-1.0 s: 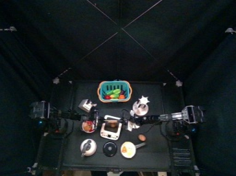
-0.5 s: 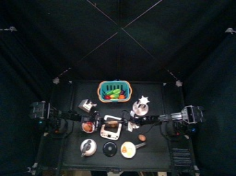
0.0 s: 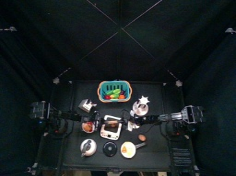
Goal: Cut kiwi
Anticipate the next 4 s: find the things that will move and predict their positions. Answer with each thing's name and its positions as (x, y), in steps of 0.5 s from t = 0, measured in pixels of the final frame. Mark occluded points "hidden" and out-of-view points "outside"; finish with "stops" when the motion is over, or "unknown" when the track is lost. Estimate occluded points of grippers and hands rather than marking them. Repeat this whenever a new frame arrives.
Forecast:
toy kiwi half: (113, 122) (113, 122) (113, 122) (113, 122) (113, 122) (113, 122) (113, 119) (112, 111) (110, 111)
toy kiwi half: (113, 125) (113, 125) (113, 125) (113, 125) (113, 125) (113, 125) (112, 128) (109, 138) (111, 141)

